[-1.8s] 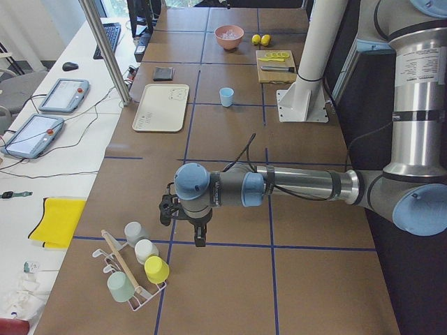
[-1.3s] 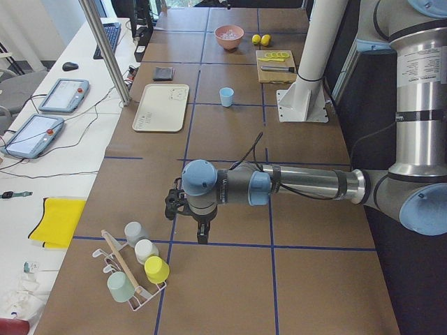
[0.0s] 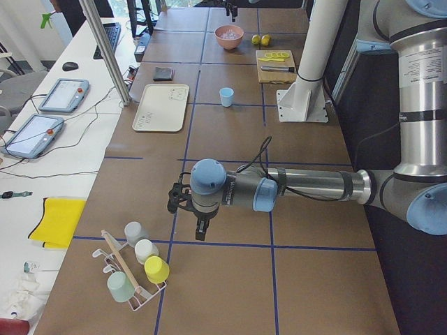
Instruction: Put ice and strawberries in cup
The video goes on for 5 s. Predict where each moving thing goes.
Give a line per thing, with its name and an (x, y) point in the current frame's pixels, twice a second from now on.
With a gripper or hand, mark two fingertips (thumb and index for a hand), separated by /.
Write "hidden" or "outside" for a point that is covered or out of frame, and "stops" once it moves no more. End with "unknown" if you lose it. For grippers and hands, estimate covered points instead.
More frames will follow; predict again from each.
clear ice cube: (232, 35) (232, 35) (232, 35) (232, 35) (232, 35) (232, 35) (232, 35) (229, 29) (226, 23) (219, 26) (220, 44)
right gripper (far arm): (233, 22)/(233, 20) (234, 27)/(234, 25) (234, 31)/(234, 30) (233, 33)/(234, 31) (233, 34)/(233, 32) (232, 34)/(233, 33) (232, 34)/(232, 33) (229, 29)/(229, 27) (226, 23)/(226, 21) (219, 26)/(219, 24) (220, 44)/(220, 42)
person's hand: (59, 11)/(56, 13) (59, 9)/(56, 11) (59, 8)/(57, 9) (61, 15)/(57, 17) (62, 21)/(57, 25) (62, 24)/(57, 27) (61, 22)/(56, 25) (60, 20)/(55, 23) (59, 18)/(54, 20) (59, 23)/(54, 26) (59, 24)/(54, 27)

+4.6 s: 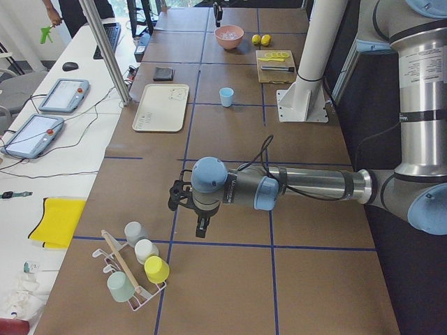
clear ice cube: (218, 27) (221, 47) (223, 68) (226, 89) hidden hidden hidden hidden hidden hidden hidden
right gripper (far arm): (218, 27)/(218, 25) (221, 47)/(221, 46) (223, 68)/(223, 67) (226, 89)/(226, 87) (226, 73)/(226, 71) (225, 54)/(225, 52) (226, 38)/(226, 36) (231, 37)/(232, 36) stops
person's hand: (59, 24)/(54, 27) (59, 24)/(54, 27) (59, 23)/(54, 27) (59, 23)/(54, 27) (58, 19)/(53, 23) (57, 15)/(51, 19) (56, 13)/(51, 17) (58, 18)/(52, 21) (59, 20)/(53, 24) outside outside

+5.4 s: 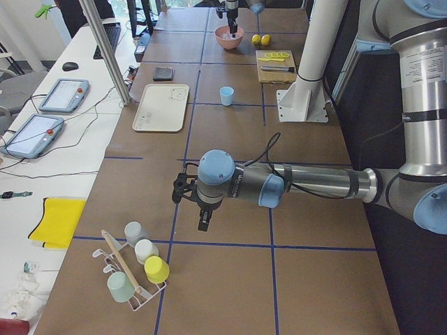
clear ice cube: (233, 37) (232, 33) (230, 30) (228, 26) (227, 46) (227, 67) (226, 79) (225, 86) hidden hidden hidden
right gripper (far arm): (233, 38)/(233, 36) (232, 34)/(232, 32) (230, 30)/(230, 29) (228, 26)/(228, 25) (227, 46)/(227, 44) (227, 67)/(227, 66) (226, 79)/(226, 77) (225, 86)/(225, 84) (223, 79)/(223, 77) (220, 67)/(220, 64) (217, 55)/(217, 52)

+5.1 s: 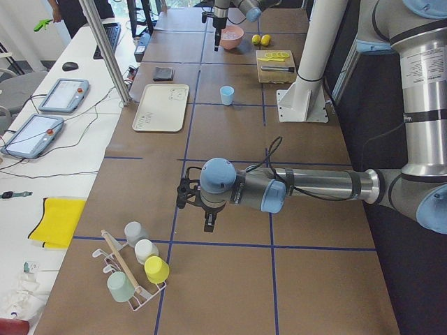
right gripper (far arm): (216, 51)/(217, 49) (220, 42)/(221, 40) (224, 34)/(225, 32) (225, 36)/(226, 34) (226, 37)/(226, 36) (226, 38)/(227, 36) (226, 38)/(227, 37) (226, 37)/(226, 35) (224, 34)/(225, 33) (223, 31)/(224, 30) (222, 41)/(223, 40)

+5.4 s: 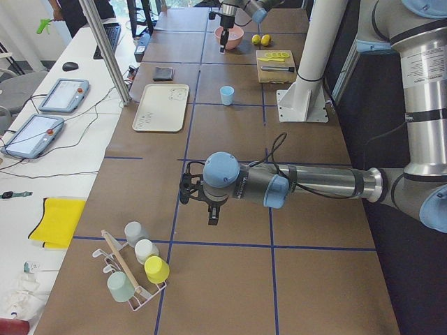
clear ice cube: (222, 52) (230, 77) (230, 84) (229, 87) hidden hidden hidden hidden hidden hidden hidden
left gripper (near arm): (212, 225)/(213, 221) (213, 225)/(213, 222) (213, 225)/(213, 222) (213, 225)/(213, 222) (213, 225)/(213, 221) (215, 217)/(215, 214) (219, 204)/(219, 200) (221, 197)/(222, 193) stops
right gripper (far arm): (222, 52)/(222, 51) (230, 77)/(230, 75) (230, 84)/(230, 82) (229, 87)/(229, 85) (229, 88)/(229, 86) (227, 74)/(227, 72) (223, 48)/(224, 46) (222, 34)/(223, 32) (223, 28)/(223, 27) (223, 24)/(223, 23) (223, 24)/(223, 23)

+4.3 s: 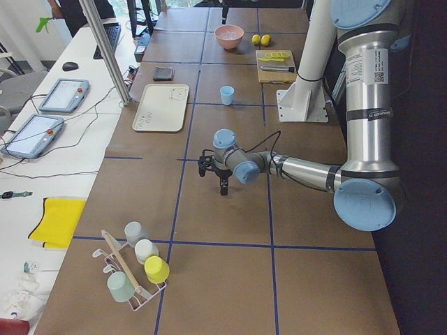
left gripper (near arm): (223, 195)/(224, 191) (223, 195)/(224, 192) (223, 195)/(223, 192) (224, 163)/(224, 160) (227, 122)/(227, 120) (228, 100)/(228, 98) (229, 94)/(229, 92) (229, 90)/(229, 88) (225, 89)/(225, 87) (215, 114)/(215, 112) (200, 153)/(201, 150)
right gripper (far arm): (223, 24)/(223, 23) (223, 24)/(223, 23) (223, 24)/(223, 23) (224, 21)/(224, 20) (226, 17)/(226, 15) (227, 14)/(227, 13) (227, 14)/(227, 13) (227, 14)/(227, 12) (227, 12)/(227, 11) outside outside

